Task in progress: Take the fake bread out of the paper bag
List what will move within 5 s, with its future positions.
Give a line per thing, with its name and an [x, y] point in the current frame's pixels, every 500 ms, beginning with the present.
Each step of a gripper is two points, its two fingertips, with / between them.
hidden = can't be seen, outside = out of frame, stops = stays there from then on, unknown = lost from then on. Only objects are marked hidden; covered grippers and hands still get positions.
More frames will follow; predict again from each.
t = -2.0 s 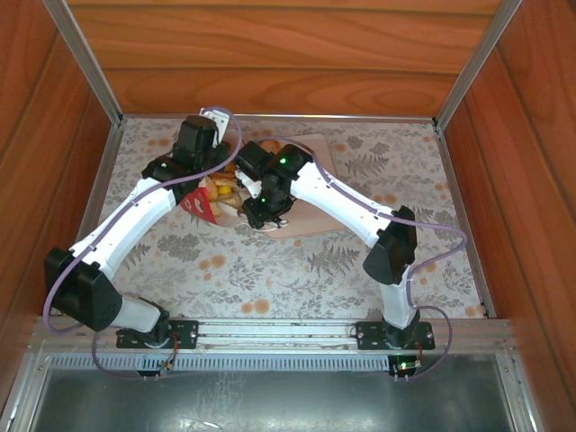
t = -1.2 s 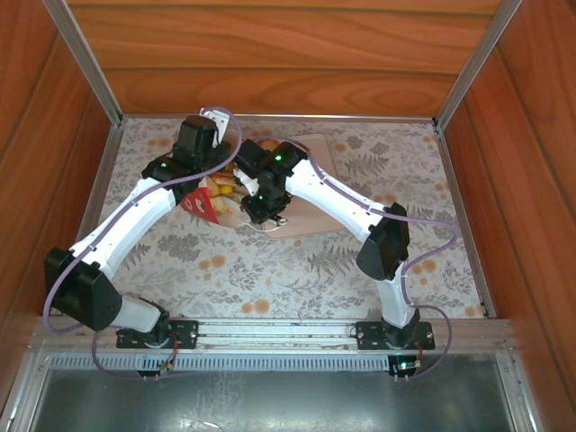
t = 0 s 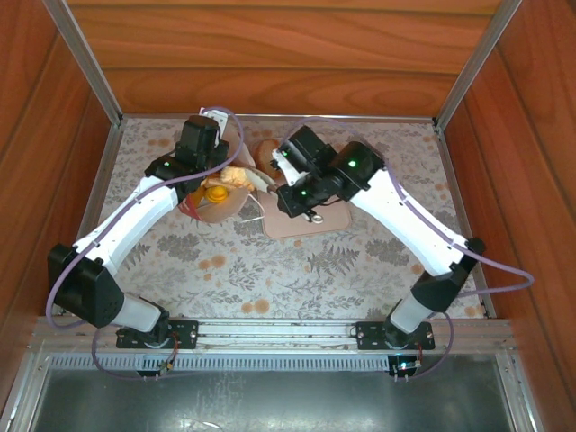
white-tipped tongs: [282, 195] [318, 182] [326, 178] [322, 182] [324, 183] [331, 180] [338, 176] [344, 175] [328, 188] [327, 179] [329, 176]
braided golden bread: [237, 177] [275, 152] [293, 155] [291, 167] [298, 170] [306, 167] [307, 166] [307, 165] [308, 164] [311, 161] [315, 158]
pinkish sesame bun: [197, 194] [203, 195] [207, 200] stops
robot's right gripper: [282, 206]/[291, 202] [320, 191]/[329, 190] [323, 186]/[329, 189] [313, 190]/[318, 195] [317, 189]/[324, 196] [323, 183]/[331, 194] [328, 175]/[337, 187] [337, 179]/[344, 185] [320, 202]/[327, 206] [318, 182]/[325, 185] [321, 182]/[329, 186]

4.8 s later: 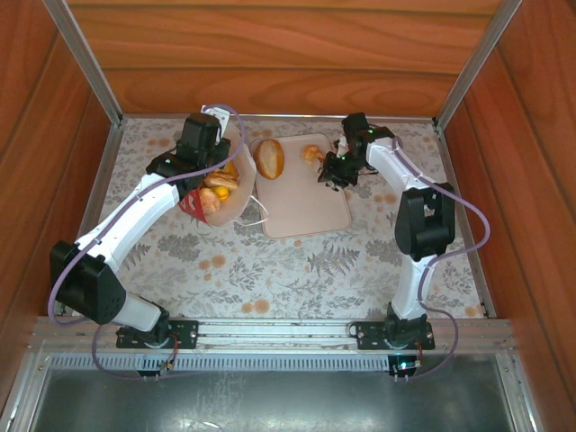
white-tipped tongs: [327, 172] [333, 182] [338, 188] [337, 177] [335, 166] [340, 173] [325, 176] [275, 190] [257, 201] [245, 206] [242, 204]
robot's right gripper: [319, 181]/[326, 184] [327, 191]/[336, 194] [331, 200]/[338, 204] [327, 184]/[335, 187] [328, 177]/[336, 180] [330, 181]/[338, 184] [324, 184]/[334, 188] [276, 196]/[288, 197] [254, 212]/[266, 210] [245, 217]/[257, 211] [242, 217]/[255, 211]

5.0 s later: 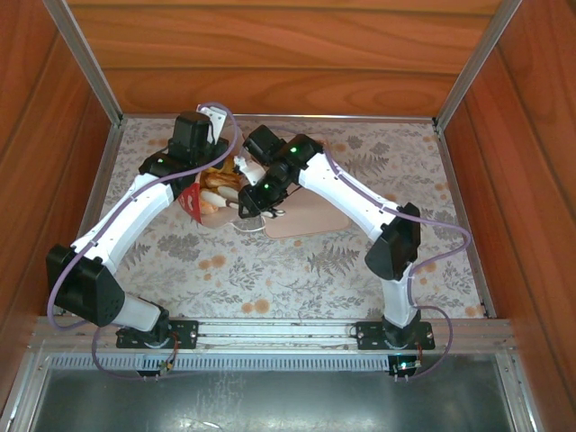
white-tipped tongs: [242, 204] [241, 204] [245, 202] [252, 199] [272, 190] [285, 177] [305, 161] [328, 168] [329, 169] [322, 174] [320, 177]
pinkish sesame bun: [206, 202] [207, 201] [211, 198] [217, 193] [239, 176] [248, 152] [264, 124] [304, 139] [311, 145] [301, 153] [303, 161]
robot's right gripper: [241, 217]/[254, 211] [238, 220]/[251, 214] [241, 217]/[251, 212] [245, 213]/[254, 209] [270, 200]/[278, 200] [276, 183]/[283, 185] [297, 170]/[303, 173] [318, 172]/[322, 177] [320, 170]/[323, 177] [314, 174]/[316, 181] [311, 179]/[314, 190]

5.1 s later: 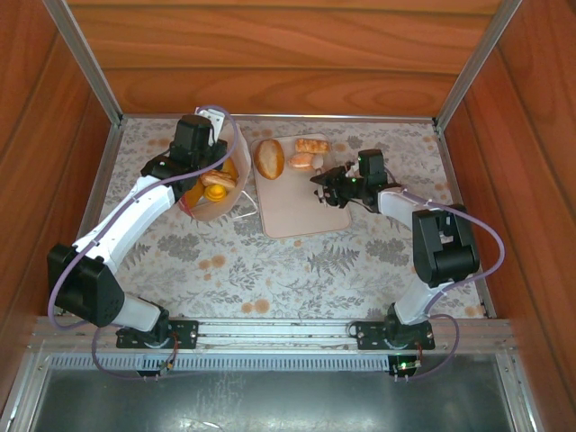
red and white paper bag: [212, 172] [212, 173] [212, 175] [213, 175] [216, 177] [219, 178] [223, 181] stops
white-tipped tongs: [320, 178] [326, 182] [332, 179] [317, 176] [286, 185] [267, 200] [260, 206] [254, 210] [249, 208] [252, 201] [252, 202]
robot's left gripper: [213, 139]/[213, 139] [214, 140]/[215, 140] [216, 140]/[216, 140] [217, 140]/[217, 140] [220, 141]/[220, 141] [222, 142]/[222, 142] [226, 144]/[226, 144] stops
robot's right gripper: [311, 180]/[315, 191] [316, 183]/[321, 196] [323, 185]/[328, 198] [315, 174]/[324, 183] [281, 197]/[293, 198] [262, 213]/[274, 211] [257, 215]/[269, 213] [254, 220]/[267, 218] [246, 218]/[261, 217] [245, 212]/[260, 211] [247, 210]/[262, 209]

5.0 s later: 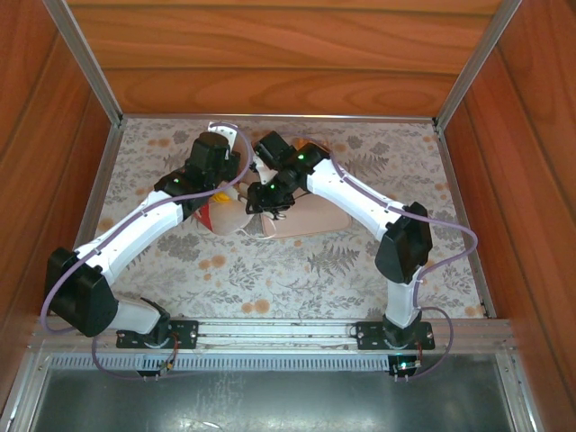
red and white paper bag: [224, 184] [224, 184] [224, 184] [223, 183] [222, 180] [219, 178] [215, 176] stops
white-tipped tongs: [252, 202] [249, 207] [247, 207] [247, 206] [253, 204] [266, 201] [281, 198] [296, 195] [317, 189] [328, 197] [324, 199]
yellow croissant: [221, 195] [221, 195] [221, 194] [221, 194] [223, 188] [236, 177] [251, 164] [266, 151] [289, 137] [310, 163] [304, 173]
robot's right gripper: [248, 212]/[263, 211] [246, 218]/[260, 217] [244, 219]/[257, 218] [245, 219]/[253, 218] [249, 212]/[256, 212] [262, 212]/[269, 212] [273, 207]/[280, 207] [289, 204]/[295, 205] [307, 195]/[314, 196] [318, 201]/[322, 205] [316, 199]/[318, 204]

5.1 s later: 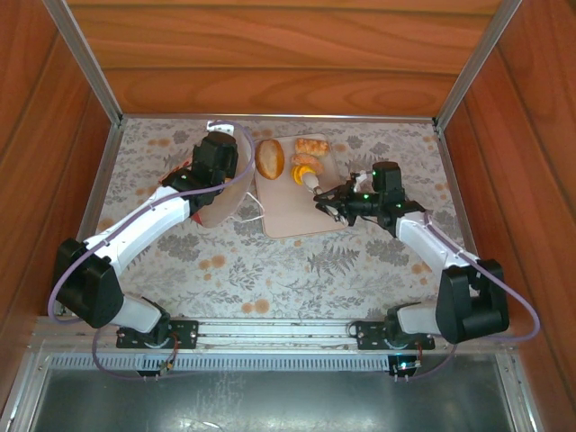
white-tipped tongs: [323, 199] [332, 204] [341, 209] [333, 200] [324, 191] [299, 186] [292, 195] [279, 208] [269, 211] [258, 208] [252, 205]
yellow croissant: [303, 175] [309, 179] [315, 184] [315, 184] [314, 184] [314, 185] [314, 185] [314, 185] [314, 185] hidden hidden
robot's left gripper: [217, 146]/[218, 146] [219, 147]/[220, 147] [221, 148]/[221, 148] [221, 148]/[221, 148] [224, 149]/[224, 149] [227, 150]/[227, 150] [233, 153]/[233, 153] [233, 156]/[233, 156] [232, 157]/[232, 157] stops
robot's right gripper: [315, 199]/[317, 205] [323, 206]/[325, 214] [333, 208]/[335, 218] [339, 211]/[341, 222] [323, 195]/[329, 202] [291, 193]/[298, 199] [284, 203]/[291, 207] [271, 214]/[278, 217] [258, 216]/[269, 223] [249, 213]/[260, 221] [243, 207]/[254, 216]

